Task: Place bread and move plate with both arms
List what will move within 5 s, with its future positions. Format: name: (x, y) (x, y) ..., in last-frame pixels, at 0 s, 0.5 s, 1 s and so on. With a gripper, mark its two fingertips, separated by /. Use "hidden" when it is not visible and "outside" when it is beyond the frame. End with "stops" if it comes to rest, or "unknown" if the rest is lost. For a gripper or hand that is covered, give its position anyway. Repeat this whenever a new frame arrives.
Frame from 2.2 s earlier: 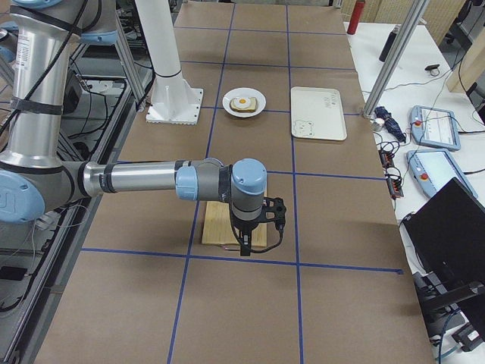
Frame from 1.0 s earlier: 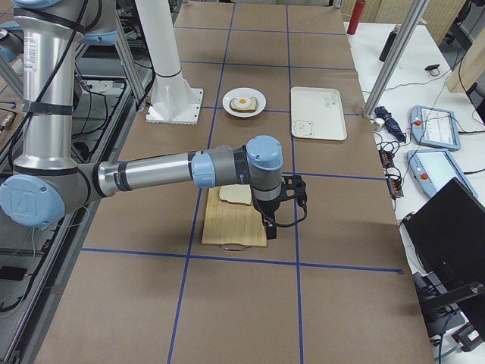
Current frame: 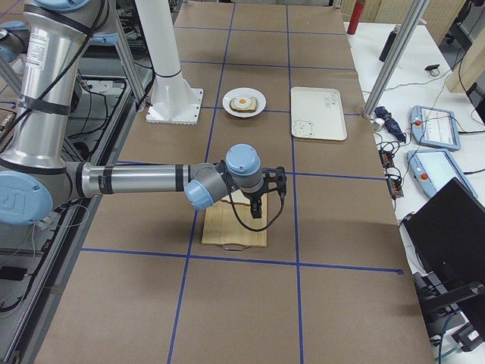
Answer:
plain bread slice: (236, 194) (236, 194) (236, 194) (236, 194) (236, 194) (236, 194) (236, 190) hidden hidden hidden (249, 102)
robot's right gripper: (258, 189)/(259, 213) (247, 187)/(245, 207) (246, 190)/(244, 206) (248, 194)/(246, 205) (248, 196)/(246, 206) (247, 202)/(247, 202) (245, 195)/(245, 196) (248, 178)/(248, 179) (265, 151)/(265, 152) (270, 117)/(270, 118) (261, 99)/(261, 99)

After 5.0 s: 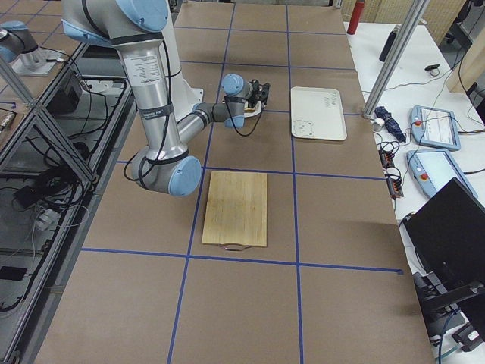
robot's left gripper: outside outside outside outside outside outside (275, 0)/(271, 1) (270, 19)/(268, 18) (260, 47)/(259, 45) (249, 72)/(248, 71) (247, 85)/(247, 83)
robot's right gripper: (260, 98)/(260, 99) (249, 99)/(249, 99) (250, 103)/(250, 104) (254, 105)/(254, 106) (267, 96)/(265, 111) (288, 116)/(287, 132) (294, 164)/(300, 182) (273, 214)/(280, 238) (251, 242)/(255, 269) stops

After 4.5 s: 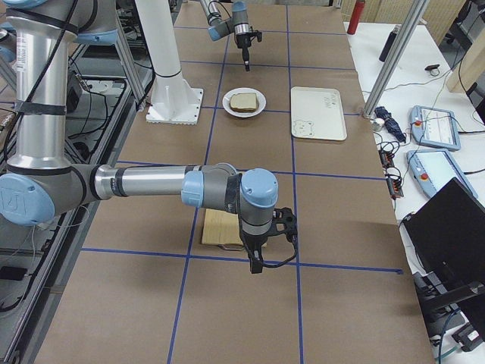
plain bread slice: (243, 101) (243, 101) (243, 101) (243, 101) (243, 101) (243, 102) (242, 103) (241, 104) (246, 98) (267, 93) (290, 94)
white round plate: (244, 102) (244, 102) (244, 102) (244, 102) (244, 102) (244, 103) (243, 104) (242, 105) (247, 99) (267, 94) (289, 95)
robot's left gripper: (249, 71)/(249, 69) (247, 84)/(247, 83) (247, 88)/(247, 87) (245, 91)/(245, 90) (242, 92)/(242, 91) (241, 93)/(241, 93) (239, 95)/(239, 94) (238, 93)/(238, 93) (239, 88)/(240, 87) (254, 85)/(254, 84) (285, 87)/(285, 86)

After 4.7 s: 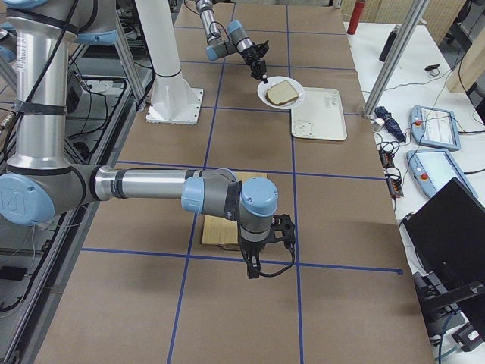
plain bread slice: (281, 92) (299, 96) (317, 101) (325, 104) stops
white round plate: (280, 93) (298, 96) (315, 100) (323, 103) stops
robot's left gripper: (267, 85)/(268, 84) (298, 87)/(298, 87) (306, 94)/(307, 94) (303, 98)/(307, 97) (292, 95)/(301, 91) (284, 87)/(289, 87) (281, 57)/(282, 59) (290, 25)/(284, 35) outside/(286, 7) outside outside

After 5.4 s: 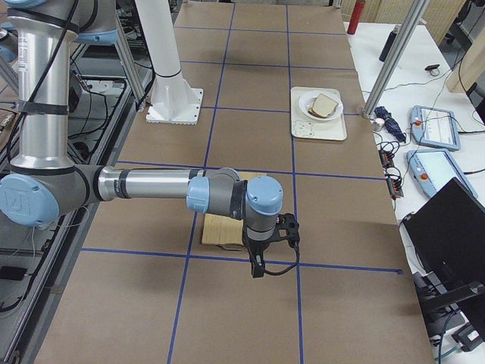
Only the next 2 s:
robot's right gripper: (251, 245)/(255, 273) (257, 238)/(263, 265) stops

